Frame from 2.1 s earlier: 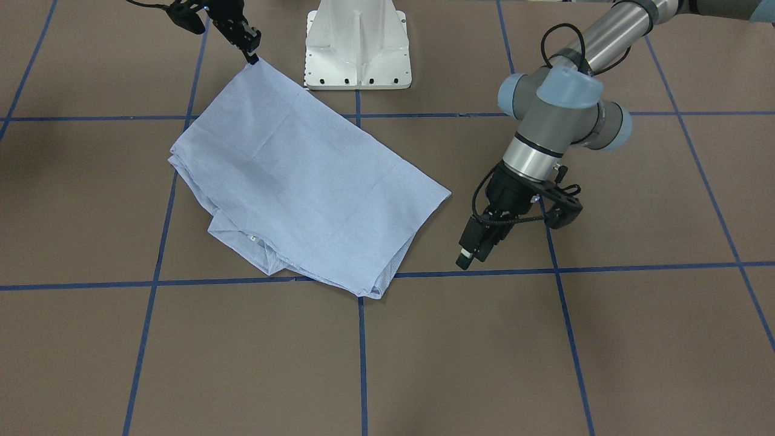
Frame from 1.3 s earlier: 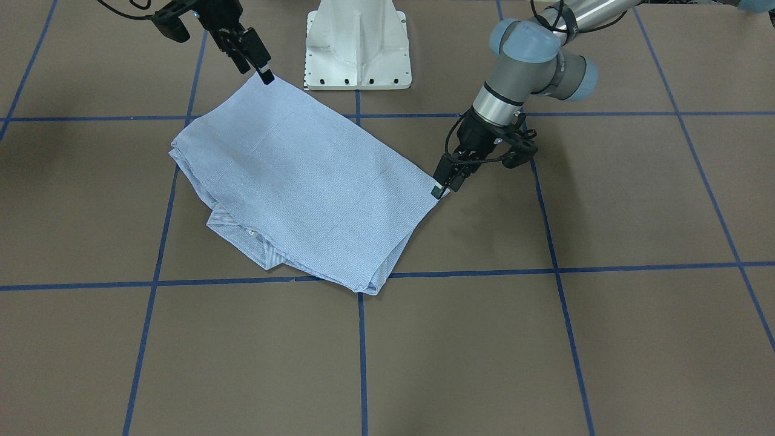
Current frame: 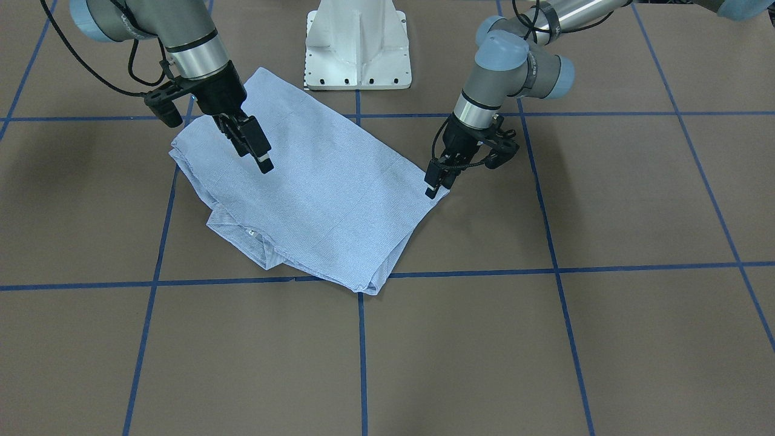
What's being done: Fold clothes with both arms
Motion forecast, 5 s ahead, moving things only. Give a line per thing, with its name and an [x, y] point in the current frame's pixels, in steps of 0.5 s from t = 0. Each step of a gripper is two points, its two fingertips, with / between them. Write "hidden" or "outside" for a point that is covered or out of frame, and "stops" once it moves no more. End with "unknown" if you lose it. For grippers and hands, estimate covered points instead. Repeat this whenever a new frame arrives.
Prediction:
light blue striped shirt: [305, 188] [305, 188] [309, 189] [312, 191] [318, 196] [342, 227] [366, 259] [377, 272] stops
robot's left gripper: [445, 189]/[429, 198] [444, 184]/[430, 194] [437, 181]/[424, 190] [427, 184]/[427, 184] [438, 202]/[438, 202] [463, 301]/[463, 301] [480, 363]/[468, 371] [512, 338]/[490, 350] [515, 331]/[494, 344] stops
robot's right gripper: [269, 172]/[247, 157] [267, 176]/[246, 161] [266, 180]/[245, 164] [264, 184]/[243, 167] [264, 188]/[243, 170] [264, 190]/[242, 172] [286, 184]/[263, 167] [321, 158]/[303, 144] [331, 140]/[318, 126] [330, 146]/[320, 131] [330, 150]/[321, 137]

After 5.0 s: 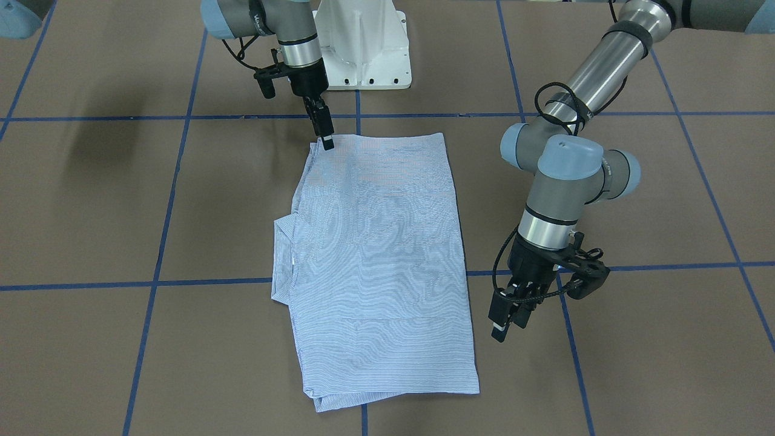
robot's left gripper: [518, 327]/[498, 339] [518, 327]/[497, 339] [517, 325]/[497, 337] [506, 284]/[488, 293] [490, 238]/[474, 244] [489, 234]/[473, 241] [485, 232]/[470, 239] [484, 232]/[469, 239] [482, 231]/[468, 238] [480, 229]/[466, 237] [456, 188]/[443, 194]
robot's right gripper: [330, 150]/[321, 137] [332, 150]/[323, 137] [332, 151]/[323, 138] [332, 152]/[324, 140] [329, 154]/[323, 144] [326, 147]/[317, 133] [327, 149]/[317, 134] [330, 155]/[320, 140] [331, 158]/[322, 144] [332, 153]/[331, 153] [324, 141]/[324, 140]

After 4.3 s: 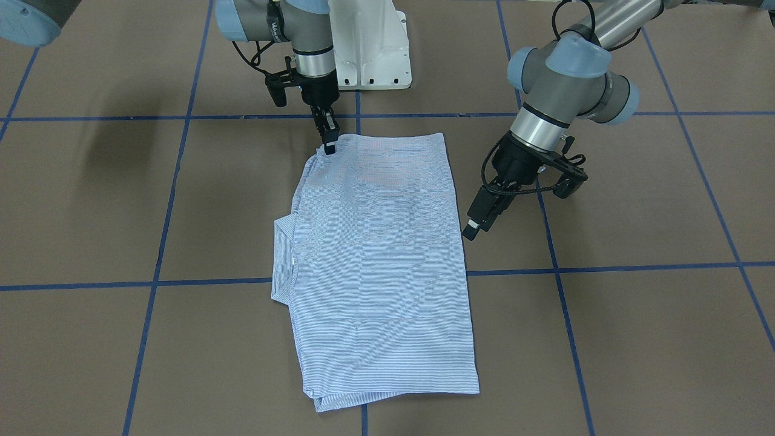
light blue striped shirt: [377, 272] [375, 266] [373, 260] [372, 256] [372, 256] [372, 256] [369, 238] [362, 196] [360, 163] [363, 154] [366, 171]
robot's left gripper: [481, 230]/[467, 238] [469, 210]/[455, 218] [450, 148]/[438, 154] [435, 128]/[423, 134] [430, 128]/[418, 134] [429, 135]/[423, 138] [418, 121]/[418, 122] [400, 75]/[400, 75] [398, 28]/[398, 28] [406, 25]/[406, 25] [416, 68]/[416, 68]
robot's right gripper: [331, 156]/[329, 152] [330, 146]/[329, 145] [318, 134]/[317, 133] [317, 132]/[317, 131] [318, 131]/[317, 130] [317, 131]/[317, 130] [313, 130]/[313, 129] [305, 90]/[304, 89] [291, 53]/[290, 52] [288, 70]/[287, 69] [306, 123]/[306, 122]

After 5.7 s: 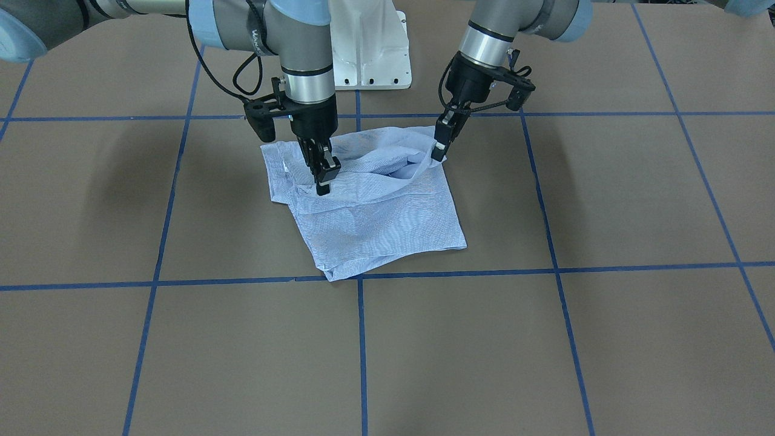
light blue striped shirt: [369, 195] [374, 206] [379, 218] [383, 226] stops
robot's left gripper: [437, 162]/[437, 162] [451, 227]/[451, 227] [470, 255]/[469, 257] [496, 261]/[484, 274] [522, 267]/[501, 275] [610, 254]/[568, 248] [734, 238]/[683, 219] outside outside stops
robot's right gripper: [324, 195]/[323, 194] [341, 241]/[340, 240] [348, 288]/[344, 282] [356, 328]/[337, 295] [291, 338]/[263, 307] [125, 325]/[84, 310] outside outside outside outside outside

